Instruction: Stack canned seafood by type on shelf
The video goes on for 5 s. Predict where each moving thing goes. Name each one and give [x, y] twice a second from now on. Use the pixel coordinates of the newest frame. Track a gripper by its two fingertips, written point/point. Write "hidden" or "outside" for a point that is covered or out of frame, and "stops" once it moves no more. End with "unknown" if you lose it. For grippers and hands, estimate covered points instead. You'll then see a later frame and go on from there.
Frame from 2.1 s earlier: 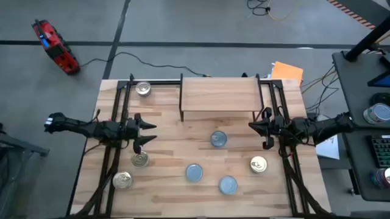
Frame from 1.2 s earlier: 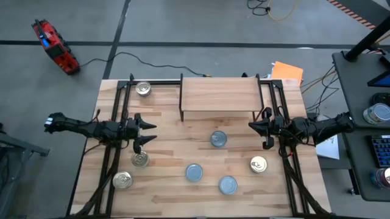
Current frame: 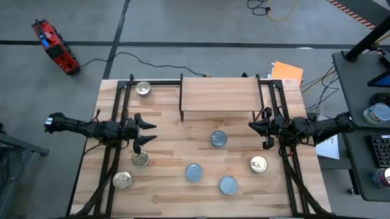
robot's left gripper: [157, 127]/[157, 136] [157, 127]/[157, 136] [157, 127]/[157, 136] [152, 116]/[150, 121] [147, 107]/[144, 109] [147, 107]/[145, 108] [153, 110]/[153, 110] [169, 113]/[169, 113] [185, 114]/[185, 114] [194, 128]/[194, 128] [190, 139]/[190, 139]
robot's right gripper: [246, 127]/[246, 126] [246, 127]/[246, 126] [251, 117]/[251, 117] [251, 102]/[251, 102] [254, 104]/[254, 104] [255, 102]/[255, 102] [240, 110]/[240, 110] [236, 136]/[236, 136] [234, 131]/[234, 131] [231, 137]/[231, 137] [228, 143]/[228, 143]

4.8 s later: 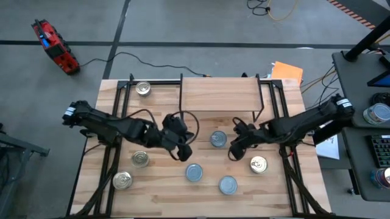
blue pull-tab can: [219, 139] [219, 139] [218, 139] [219, 143] [219, 145] [220, 146] [224, 149] [229, 156] [229, 161] [229, 159] hidden
robot's left gripper: [193, 135]/[193, 135] [184, 140]/[184, 140] [183, 139]/[183, 139] [190, 141]/[190, 141] [196, 147]/[196, 147] [196, 147]/[196, 147] [196, 147]/[196, 147] [196, 146]/[196, 146] [196, 146]/[196, 146] [191, 147]/[191, 147] [179, 138]/[179, 138]
robot's right gripper: [231, 143]/[231, 143] [222, 142]/[222, 142] [222, 141]/[222, 141] [220, 150]/[220, 150] [227, 147]/[227, 147] [225, 150]/[225, 150] [228, 154]/[228, 154] [232, 158]/[232, 158] [238, 159]/[238, 158] [235, 162]/[236, 161] [222, 156]/[234, 152]

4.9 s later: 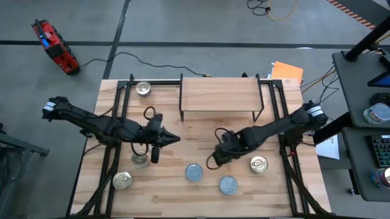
blue pull-tab can: hidden hidden [238, 164] hidden hidden hidden hidden [249, 165] [248, 168] [246, 171] [243, 181]
robot's right gripper: [224, 158]/[234, 154] [222, 155]/[232, 151] [222, 156]/[226, 155] [226, 157]/[227, 157] [252, 189]/[260, 189] [237, 192]/[252, 192] [242, 188]/[248, 188] [245, 184]/[245, 184] [256, 165]/[261, 165] [244, 163]/[257, 164] [238, 179]/[250, 181]

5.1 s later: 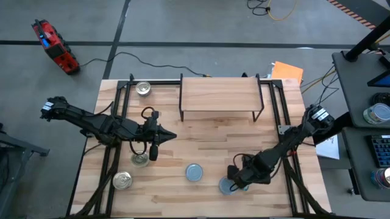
blue pull-tab can: [242, 183] [242, 181] [233, 154] [220, 110] [216, 89] [214, 90] [214, 89] [214, 89] [214, 89] [217, 89] [223, 88]
robot's left gripper: [177, 136]/[177, 136] [177, 136]/[177, 136] [175, 134]/[175, 134] [170, 122]/[170, 122] [166, 108]/[166, 108] [165, 104]/[165, 104] stops
robot's right gripper: [237, 180]/[249, 182] [238, 182]/[243, 182] [235, 154]/[239, 153] [216, 102]/[219, 102] [213, 87]/[217, 87] [212, 89]/[216, 89] [215, 89]/[224, 88] [217, 81]/[222, 78] [214, 84]/[214, 84] [218, 84]/[218, 84] [232, 84]/[232, 84]

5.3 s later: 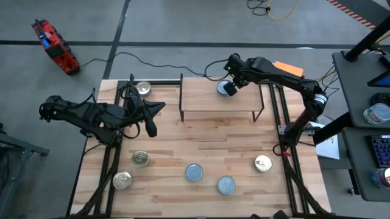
blue pull-tab can: [225, 88] [225, 89] [233, 88] [242, 86] hidden hidden hidden [247, 83] stops
robot's left gripper: [165, 103]/[165, 103] [166, 103]/[166, 103] [166, 103]/[166, 103] [166, 103]/[166, 103] [166, 103]/[166, 103] [167, 114]/[167, 114] [165, 141]/[165, 141] [171, 153]/[171, 153] [179, 155]/[179, 155] [188, 172]/[188, 172] [188, 175]/[188, 175]
robot's right gripper: [237, 82]/[238, 82] [222, 88]/[222, 88] [235, 86]/[235, 86] [245, 84]/[245, 84] [250, 82]/[250, 82] [245, 75]/[245, 75] [232, 106]/[232, 106] [224, 151]/[224, 151] [211, 162]/[211, 162] [205, 167]/[205, 167] [202, 164]/[202, 164]

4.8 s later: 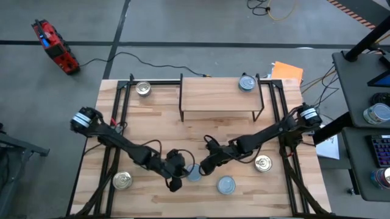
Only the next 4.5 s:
blue can with plain lid: [194, 172] [194, 172] [194, 172] [194, 172] [193, 174] [193, 174] [191, 173] [189, 172] [187, 171] [186, 170]
robot's left gripper: [188, 174]/[188, 174] [188, 174]/[188, 174] [188, 178]/[188, 178] [189, 172]/[189, 172] [187, 175]/[187, 175] [186, 175]/[186, 175] [184, 174]/[184, 174] [182, 175]/[182, 175] [181, 173]/[181, 173] [179, 171]/[179, 171]
robot's right gripper: [203, 164]/[203, 164] [200, 165]/[202, 164] [199, 167]/[203, 163] [199, 169]/[204, 165] [199, 169]/[205, 165] [199, 171]/[204, 166] [196, 172]/[203, 166] stops

